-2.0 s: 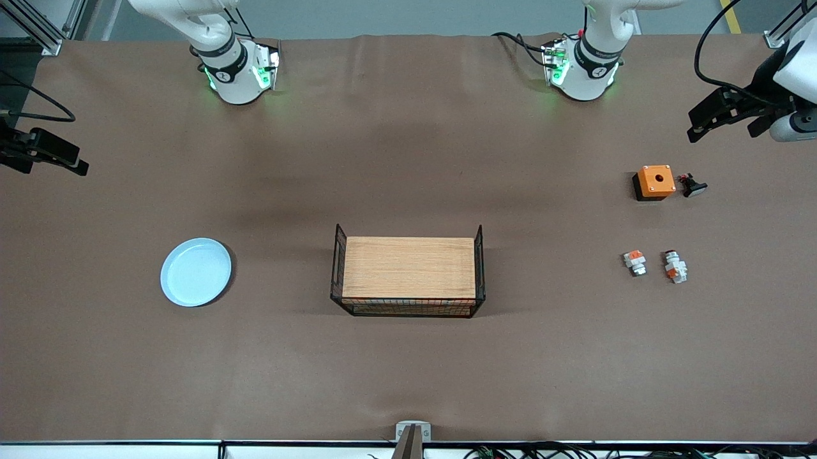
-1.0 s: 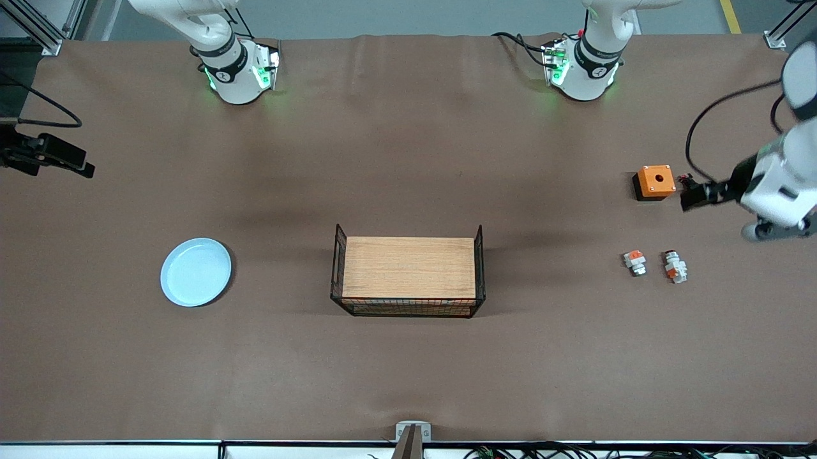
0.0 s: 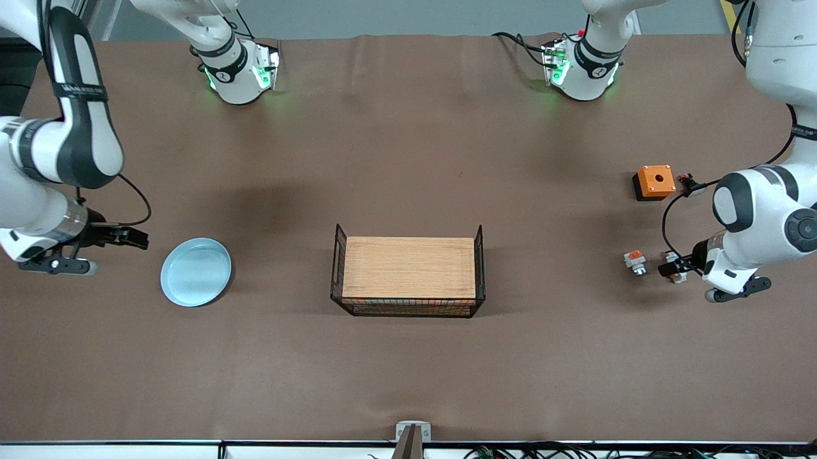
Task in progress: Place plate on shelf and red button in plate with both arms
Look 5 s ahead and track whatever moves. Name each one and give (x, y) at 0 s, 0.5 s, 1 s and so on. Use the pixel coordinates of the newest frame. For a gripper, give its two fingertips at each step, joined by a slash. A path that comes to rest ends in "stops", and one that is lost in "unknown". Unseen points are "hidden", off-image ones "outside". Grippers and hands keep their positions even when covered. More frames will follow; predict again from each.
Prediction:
light blue plate: (197, 272) (197, 272) (197, 272) (197, 272) (197, 272) (198, 272) (200, 272) (200, 258) (198, 228) (235, 185) (314, 166)
red and white button switch: (675, 266) (675, 266) (678, 266) (679, 272) (696, 281) (696, 281) (685, 263) (668, 241) (642, 224) (626, 217) (619, 213)
robot's left gripper: (664, 271)/(695, 261) (674, 271)/(703, 264) (674, 270)/(695, 266) (674, 276)/(685, 274) (693, 287)/(706, 286) (687, 287)/(700, 286) (685, 269)/(698, 267) (657, 242)/(671, 239) (638, 228)/(653, 226) (619, 222)/(634, 219) (611, 219)/(626, 217)
robot's right gripper: (105, 242)/(144, 245) (132, 254)/(166, 259) (151, 263)/(179, 271) (154, 267)/(177, 272) (156, 267)/(177, 271) (162, 268)/(177, 270) (168, 268)/(171, 268) (165, 266)/(167, 266) (153, 230)/(155, 230) (192, 173)/(194, 173) (280, 137)/(281, 138)

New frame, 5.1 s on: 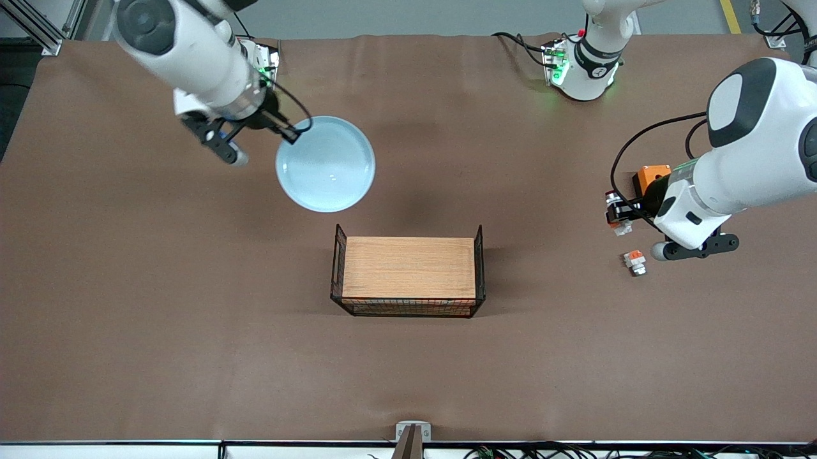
light blue plate: (325, 163) (382, 188) (403, 211) (408, 230) (406, 246) (406, 260) stops
red and white button switch: (618, 213) (616, 209) (615, 208) (616, 208) (618, 208) (619, 210) (607, 207) (584, 204) (547, 206) (501, 218) (448, 236)
robot's left gripper: (610, 219)/(625, 216) (607, 213)/(622, 212) (608, 212)/(623, 210) (608, 212)/(624, 210) (610, 212)/(625, 211) (611, 214)/(627, 212) (601, 213)/(617, 210) (575, 211)/(590, 207) (544, 212)/(558, 207) (497, 227)/(510, 220) (444, 248)/(454, 239)
robot's right gripper: (293, 134)/(294, 135) (371, 147)/(371, 148) (393, 172)/(393, 173) (400, 189)/(400, 191) (399, 206)/(399, 207) (398, 224)/(398, 227) (394, 222)/(398, 239) (383, 204)/(389, 243) (351, 153)/(368, 192) (256, 118)/(286, 148) (140, 143)/(176, 158)

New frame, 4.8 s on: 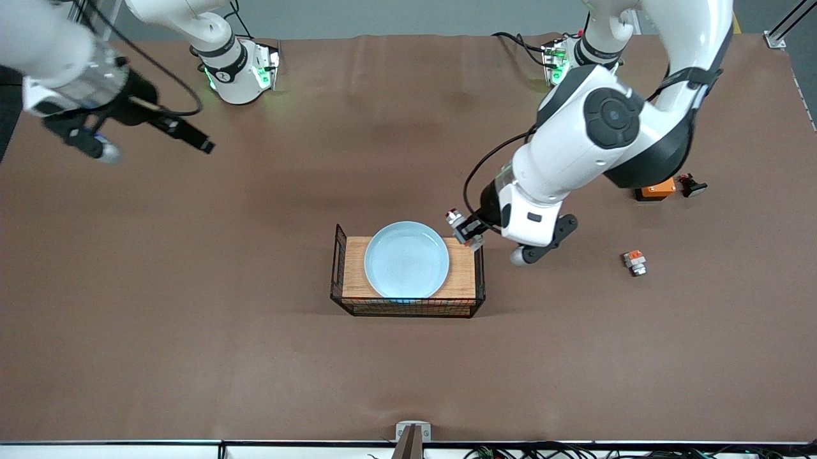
red and white button switch: (465, 229) (421, 246) (412, 248) stops
robot's left gripper: (460, 239)/(472, 231) (413, 255)/(422, 245) (413, 260)/(423, 251) (408, 271)/(432, 247) (505, 268)/(537, 239) (627, 225)/(671, 204) (755, 166)/(810, 154) (752, 146)/(809, 137) (725, 129)/(782, 123) (718, 128)/(775, 123) (700, 131)/(756, 128)
robot's right gripper: (175, 129)/(210, 149) (84, 170)/(124, 178) (52, 184)/(99, 190) (26, 184)/(76, 188) (16, 181)/(67, 185) stops

